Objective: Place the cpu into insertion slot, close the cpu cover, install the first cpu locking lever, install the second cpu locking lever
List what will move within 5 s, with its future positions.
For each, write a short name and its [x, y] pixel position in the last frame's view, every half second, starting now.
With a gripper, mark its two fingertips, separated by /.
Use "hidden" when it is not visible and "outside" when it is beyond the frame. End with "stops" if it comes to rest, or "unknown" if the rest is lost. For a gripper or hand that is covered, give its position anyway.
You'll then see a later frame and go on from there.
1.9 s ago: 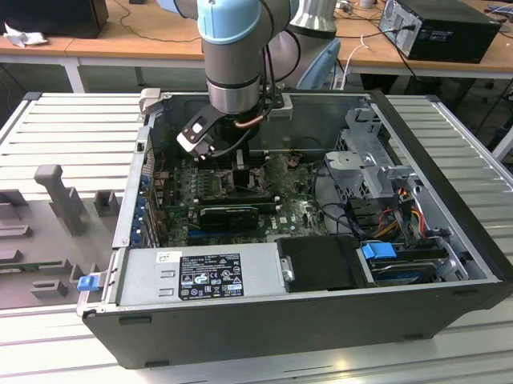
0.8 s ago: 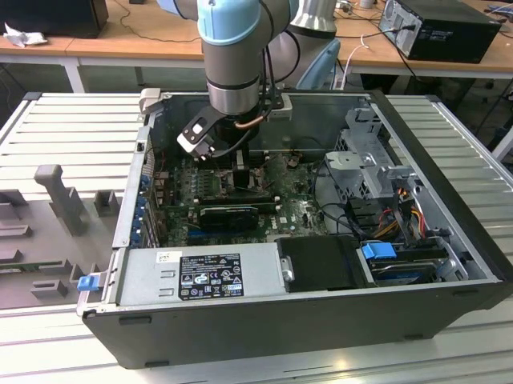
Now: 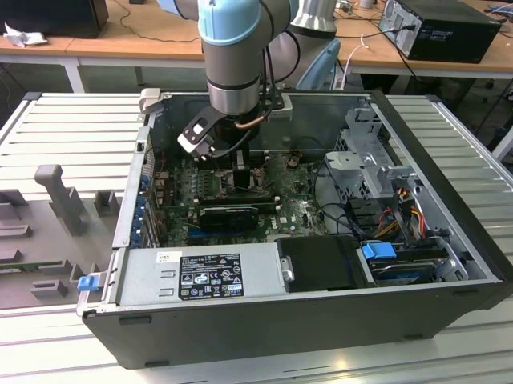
gripper: [242, 193]/[240, 174] [241, 186]/[240, 175] [241, 180]/[241, 179] [241, 179]/[241, 179] [241, 178]/[241, 178] [241, 178]/[241, 178] [241, 177]/[241, 177] [241, 176]/[241, 176] [242, 175]/[242, 175] [246, 175]/[246, 175] [246, 172]/[246, 171]

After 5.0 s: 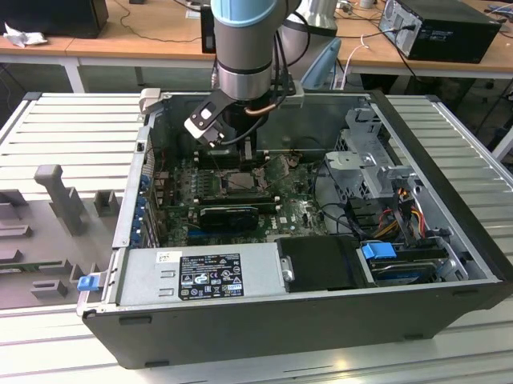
gripper: [246, 172]/[246, 171] [246, 170]/[246, 169] [246, 168]/[246, 168] [248, 168]/[248, 168] [248, 164]/[248, 164] [251, 164]/[251, 164] [251, 161]/[251, 161] [253, 160]/[253, 160] [254, 158]/[254, 158] [257, 158]/[257, 157] [258, 157]/[258, 157]

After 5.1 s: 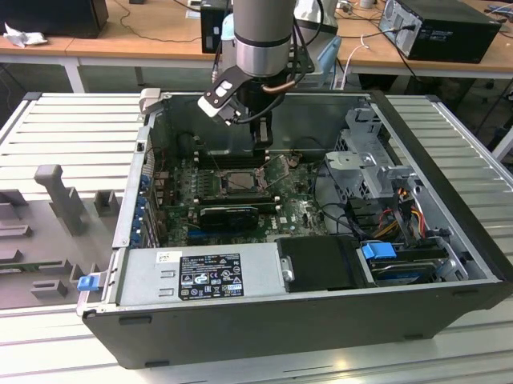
gripper: [258, 157]/[258, 157] [261, 156]/[261, 156] [264, 155]/[264, 155] [269, 155]/[269, 155] [275, 155]/[275, 154] [280, 155]/[280, 154] [285, 155]/[285, 154] [290, 154]/[290, 154] [294, 154]/[294, 154] [298, 154]/[298, 154] [299, 156]/[298, 156]

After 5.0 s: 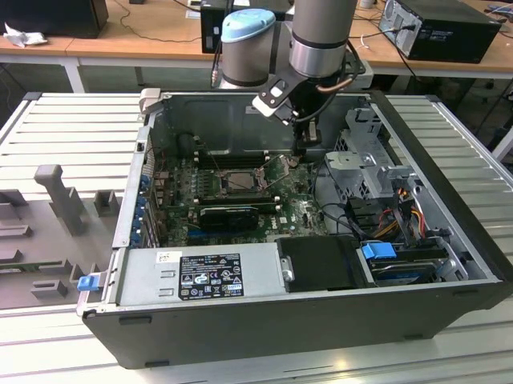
gripper: [299, 156]/[298, 156] [298, 159]/[298, 159] [296, 164]/[296, 164] [294, 165]/[294, 165] [290, 165]/[290, 165] [288, 166]/[287, 165] [287, 166]/[287, 166] [286, 166]/[286, 166] stops

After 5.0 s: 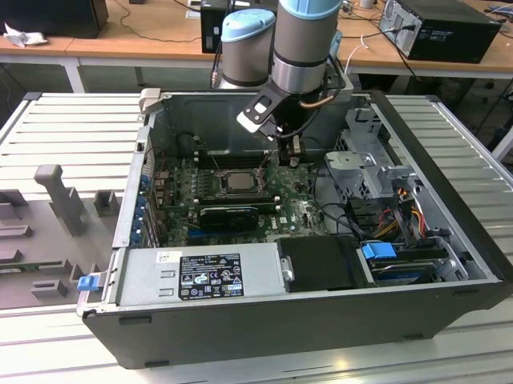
gripper: [283, 166]/[283, 166] [282, 166]/[282, 166] [282, 166]/[282, 166] [281, 166]/[281, 166] [281, 166]/[281, 166] [280, 166]/[280, 166] [279, 166]/[279, 166] [277, 166]/[277, 166] [275, 166]/[275, 166] [273, 166]/[273, 166] [270, 166]/[270, 166]

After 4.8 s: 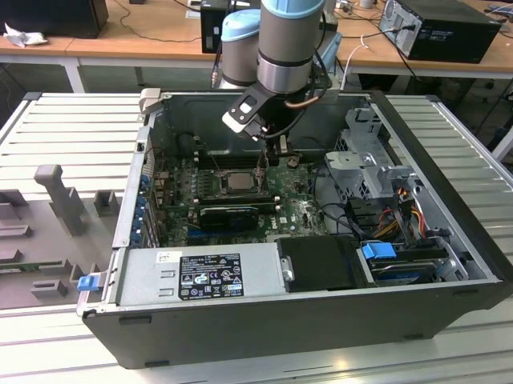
metal CPU socket cover: [261, 168] [260, 168] [252, 173] [241, 181] stops
gripper: [272, 166]/[272, 166] [268, 166]/[268, 166] [266, 167]/[266, 166] [264, 167]/[264, 166] [261, 168]/[261, 168] [259, 170]/[259, 170] [254, 173]/[254, 173] [249, 173]/[249, 173] [245, 174]/[245, 173] [241, 174]/[241, 174] [240, 174]/[240, 173]

